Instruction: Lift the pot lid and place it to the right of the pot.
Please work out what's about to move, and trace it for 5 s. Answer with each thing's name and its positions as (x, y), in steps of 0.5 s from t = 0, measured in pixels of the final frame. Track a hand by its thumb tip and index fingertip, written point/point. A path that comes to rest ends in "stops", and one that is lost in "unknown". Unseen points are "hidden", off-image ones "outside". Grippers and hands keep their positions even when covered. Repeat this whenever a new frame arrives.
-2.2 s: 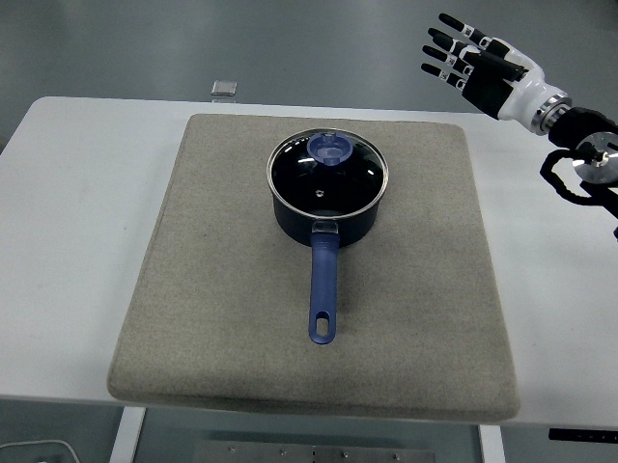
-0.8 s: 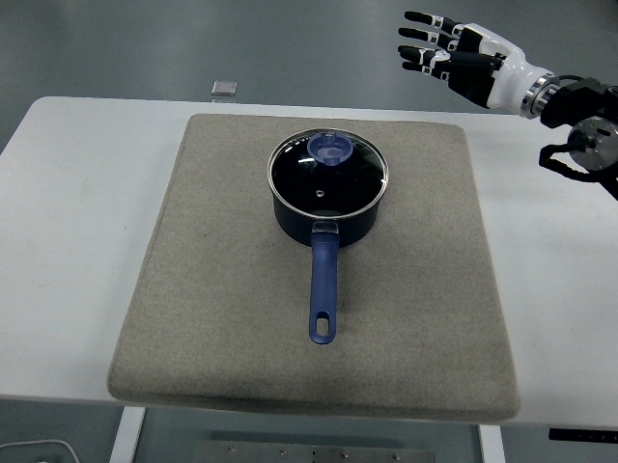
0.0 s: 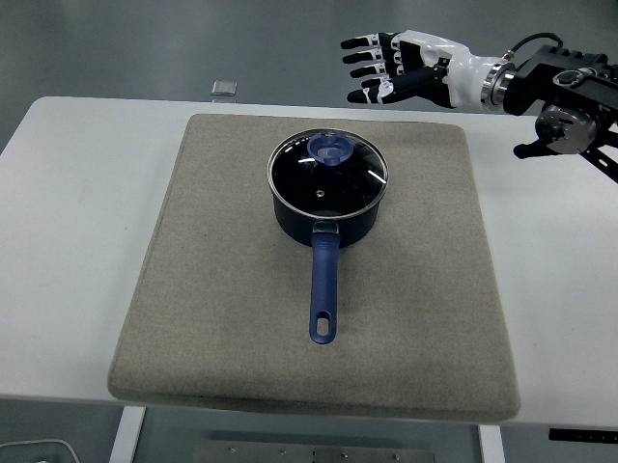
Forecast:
glass pot lid with blue knob: (327, 173) (327, 173) (327, 173) (327, 173) (327, 173) (327, 173) (327, 173) (328, 173) (329, 173) (331, 172) (343, 158)
white and black five-fingered robot hand: (349, 97)/(342, 44) (349, 141)/(320, 88) (351, 164)/(304, 120) (347, 167)/(299, 125) (348, 168)/(299, 128) (344, 170)/(298, 132) (343, 171)/(302, 138) (343, 171)/(305, 141) (344, 170)/(307, 141) (346, 168)/(309, 139) (359, 152)/(322, 123)

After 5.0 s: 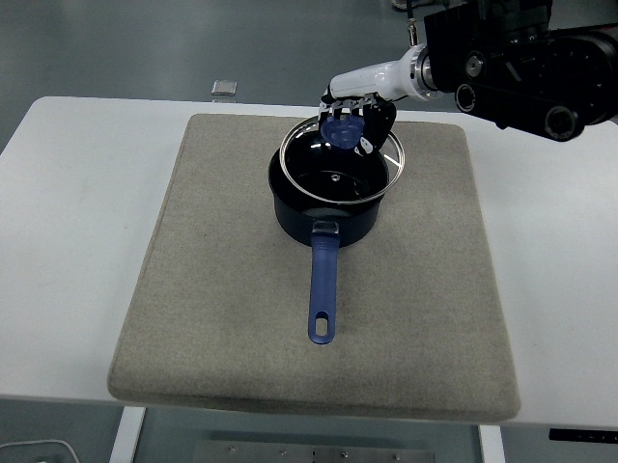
glass pot lid with blue knob: (342, 158) (383, 142) (428, 131) (451, 144) (451, 168) (444, 187) stops
white and black five-fingered robot hand: (357, 152)/(321, 123) (396, 137)/(363, 107) (437, 128)/(411, 96) (459, 141)/(436, 110) (458, 167)/(438, 134) (450, 186)/(431, 152) (433, 183)/(404, 135) (382, 143)/(368, 88) (377, 84)/(381, 39) (394, 68)/(402, 36) (394, 79)/(404, 50)

